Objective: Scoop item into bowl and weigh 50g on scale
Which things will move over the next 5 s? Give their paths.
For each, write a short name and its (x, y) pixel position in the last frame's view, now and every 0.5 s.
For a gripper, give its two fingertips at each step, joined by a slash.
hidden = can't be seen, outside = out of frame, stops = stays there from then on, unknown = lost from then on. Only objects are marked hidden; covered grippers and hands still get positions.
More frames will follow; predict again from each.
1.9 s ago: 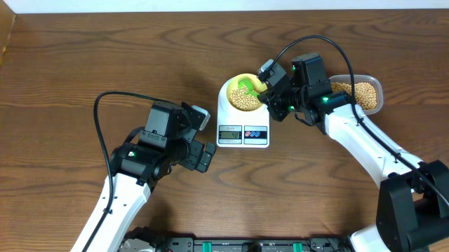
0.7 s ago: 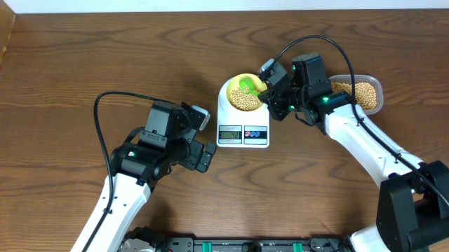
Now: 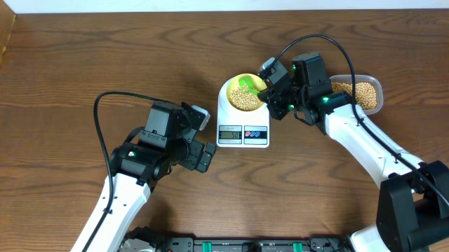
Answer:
green plastic scoop: (251, 87) (251, 87) (250, 85) (281, 66) (308, 70) (334, 81) (358, 92) hidden hidden hidden (349, 102)
robot's right gripper: (260, 95)/(260, 95) (260, 95)/(260, 95) (259, 92)/(259, 92) (287, 73)/(287, 73) (314, 77)/(314, 77) (347, 92)/(347, 92) (366, 107)/(366, 107) (359, 98)/(359, 98) (354, 103)/(354, 103) (361, 100)/(361, 100) (348, 104)/(348, 104)

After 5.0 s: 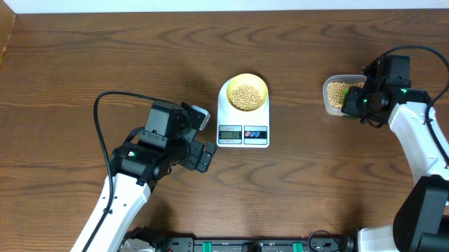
robot's right gripper: (348, 104)/(348, 104) (341, 102)/(353, 106) (332, 99)/(363, 109) (338, 100)/(372, 109) (379, 112)/(417, 126) (414, 129)/outside (403, 122)/(438, 143) (408, 114)/(448, 133) (403, 110)/(441, 127) (406, 101)/(440, 121) (395, 104)/(436, 116)

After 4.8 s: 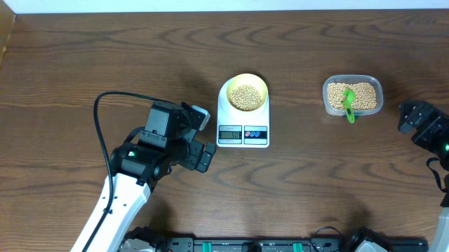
robot's right gripper: (405, 102)/(441, 121) (359, 125)/(404, 116) (337, 151)/(381, 135) (326, 151)/(367, 134) (324, 145)/(365, 132) (325, 144)/(366, 134) (335, 142)/(376, 137) stops

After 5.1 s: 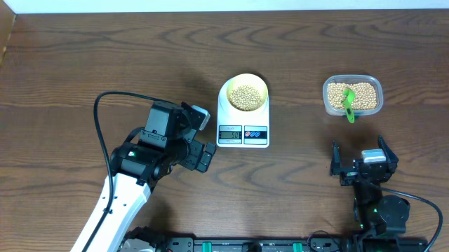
robot's left gripper: (183, 136)/(213, 150) (183, 136)/(213, 150) (182, 133)/(213, 148) (152, 131)/(189, 143) (126, 137)/(168, 144) (121, 138)/(163, 143) (120, 137)/(162, 141) (116, 138)/(157, 140) (116, 135)/(157, 137) (119, 135)/(159, 136) (117, 138)/(155, 136)

